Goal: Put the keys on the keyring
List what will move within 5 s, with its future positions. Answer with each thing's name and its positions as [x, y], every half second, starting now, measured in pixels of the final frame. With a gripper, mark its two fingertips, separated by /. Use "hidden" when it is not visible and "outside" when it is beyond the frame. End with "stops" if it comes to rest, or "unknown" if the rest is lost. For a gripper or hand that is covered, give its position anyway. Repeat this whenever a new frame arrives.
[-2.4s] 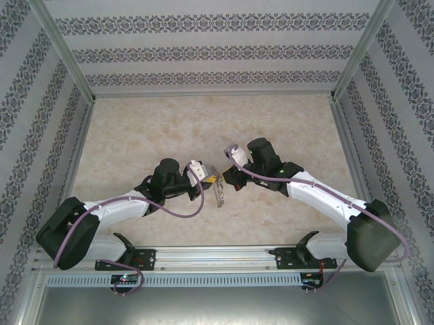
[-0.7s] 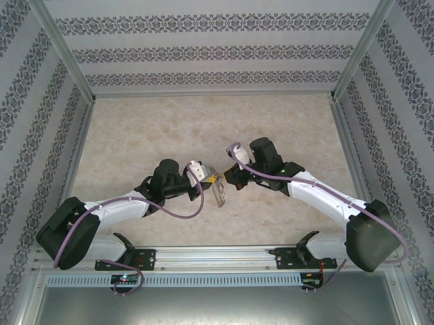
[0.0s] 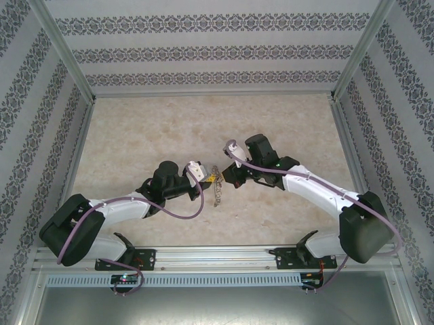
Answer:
large metal keyring plate with small rings: [217, 186] [217, 186] [219, 190] [223, 194] stops
small black-headed key: [223, 174] [220, 173] [233, 180] [242, 185] [245, 189] stops
robot's left gripper: [214, 178]/[214, 178] [215, 178]/[215, 178] [214, 175]/[217, 182] [205, 169]/[209, 175] [194, 163]/[201, 171] [169, 154]/[191, 168] [131, 152]/[156, 156] [124, 156]/[149, 156] [135, 156]/[157, 159] [129, 152]/[152, 153] [131, 152]/[154, 153]
robot's right gripper: [222, 175]/[222, 175] [219, 175]/[219, 175] [230, 176]/[230, 176] [240, 187]/[240, 187] [260, 177]/[266, 177] [281, 162]/[303, 165] [292, 160]/[313, 163] [285, 151]/[305, 151] [281, 148]/[304, 149] [284, 146]/[308, 148] [280, 147]/[304, 147]

